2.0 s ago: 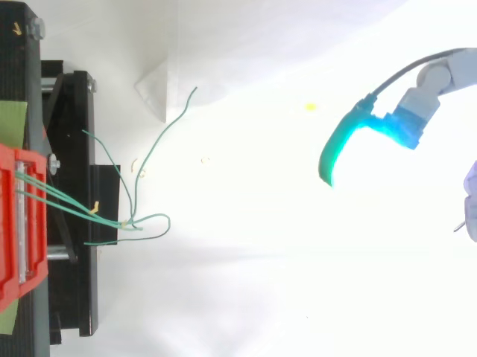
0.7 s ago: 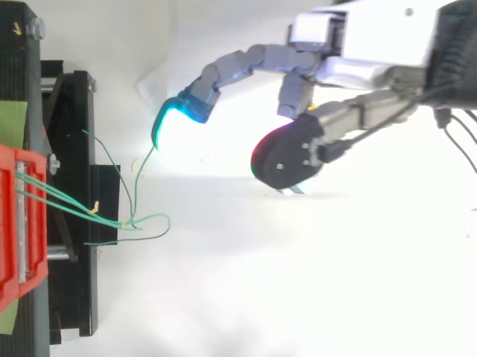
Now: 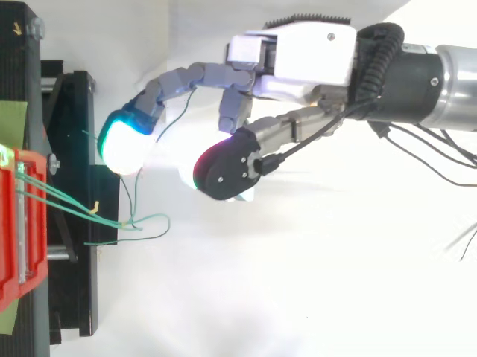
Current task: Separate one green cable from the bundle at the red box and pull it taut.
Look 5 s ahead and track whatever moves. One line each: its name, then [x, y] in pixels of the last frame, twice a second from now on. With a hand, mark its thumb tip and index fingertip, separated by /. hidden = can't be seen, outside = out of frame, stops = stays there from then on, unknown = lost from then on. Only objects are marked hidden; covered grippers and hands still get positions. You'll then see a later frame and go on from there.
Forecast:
green cable with hooked end: [124, 224] [124, 224] [123, 236] [127, 237] [128, 232] [129, 231] [132, 229] [139, 219] [139, 202] stops
green cable with yellow tag: [108, 212] [108, 212] [111, 224] [113, 226] [115, 223] [116, 221] [118, 220] [121, 211] [122, 196] stops
green cable with wavy end: [134, 208] [134, 208] [138, 223] [142, 222] [143, 217] [144, 216] [146, 214] [149, 205] [145, 190] stops
five-fingered robot hand: [188, 178]/[118, 165] [168, 233]/[103, 207] [158, 278]/[95, 247] [157, 289]/[97, 262] [158, 275]/[109, 261] [157, 255]/[114, 263] [154, 230]/[119, 269] [155, 173]/[129, 259] [159, 158]/[134, 231] [152, 193]/[132, 234] [148, 180]/[129, 236]

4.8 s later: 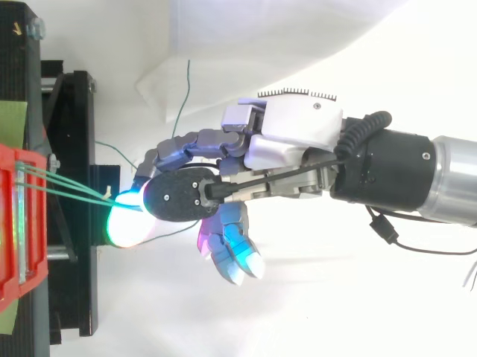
green cable with hooked end: [139, 208] [143, 199] [143, 192] [144, 186] [144, 181] [147, 177] [148, 166] [150, 146] [153, 124] [156, 118] [158, 129]
green cable with yellow tag: [122, 201] [124, 194] [126, 190] [127, 185] [128, 180] [130, 176] [130, 167] [129, 150] [129, 132] [131, 129] [131, 139]
green cable with wavy end: [144, 191] [146, 187] [146, 186] [146, 186] [147, 197] [150, 201] [152, 194] [149, 199] [146, 210] [149, 205] [149, 199]
five-fingered robot hand: [145, 201]/[126, 239] [151, 149]/[134, 231] [151, 178]/[139, 231] [151, 207]/[143, 231] [151, 201]/[144, 228] [155, 198]/[150, 223] [154, 187]/[150, 212] [166, 117]/[149, 188] [182, 41]/[156, 156] [168, 92]/[169, 131] [164, 131]/[166, 144]

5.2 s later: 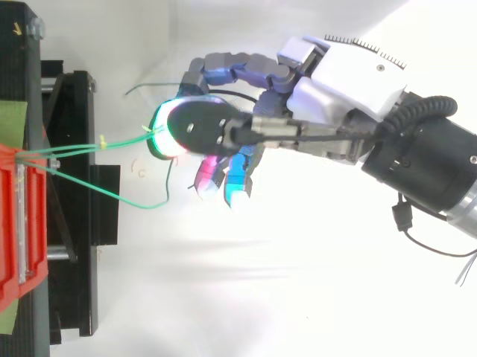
green cable with hooked end: [159, 130] [160, 119] [159, 118] [162, 126] [166, 134] [171, 139] [174, 140] [176, 142] [178, 151] [181, 151] [184, 156]
green cable with yellow tag: [131, 138] [133, 131] [133, 131] [136, 141] [137, 144] [142, 149] [146, 152] [148, 160] [149, 182] [156, 177] [148, 190]
five-fingered robot hand: [168, 125]/[167, 149] [184, 75]/[171, 132] [175, 86]/[167, 126] [167, 128]/[168, 131] [173, 153]/[177, 140] [178, 127]/[182, 139] [180, 113]/[186, 138] [177, 130]/[189, 141] [175, 165]/[192, 152] [180, 194]/[191, 148] [196, 142]/[195, 153]

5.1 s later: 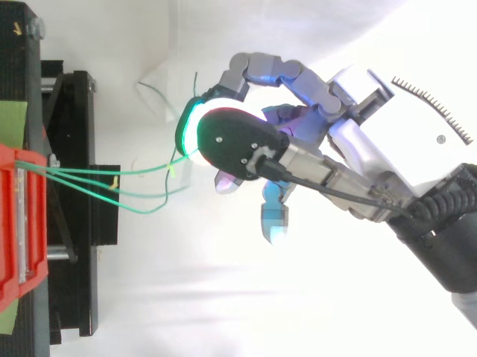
green cable with hooked end: [184, 157] [181, 166] [178, 181] [179, 253] [193, 285] [209, 274] [220, 267] [225, 266] [213, 289] [197, 316] [206, 316]
green cable with yellow tag: [145, 193] [111, 198] [119, 194] [124, 193] [118, 194] [121, 200] [123, 200] [122, 200] [119, 201] stops
green cable with wavy end: [150, 210] [140, 217] [146, 215] [150, 210] [149, 221] [150, 234] [152, 233] [151, 232] [147, 237] [143, 240] [131, 243]
five-fingered robot hand: [200, 128]/[196, 155] [188, 154]/[194, 160] [185, 169]/[190, 174] [191, 249]/[197, 245] [219, 280]/[222, 280] [246, 270]/[248, 271] [271, 266]/[275, 264] [279, 266]/[283, 263] [265, 284]/[266, 280] [245, 310]/[239, 306] [268, 314]/[262, 313]

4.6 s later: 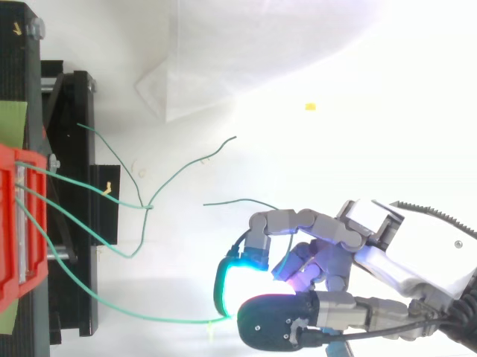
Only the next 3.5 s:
green cable with hooked end: [194, 322] [209, 315] [224, 308] [229, 311] [222, 328] [216, 343] stops
green cable with wavy end: [142, 240] [128, 244] [115, 248] [112, 251] [113, 249] stops
five-fingered robot hand: [241, 315]/[234, 311] [275, 314]/[269, 314] [309, 313]/[303, 316] [320, 315]/[313, 318] [317, 328]/[305, 332] [313, 344]/[297, 349] stops

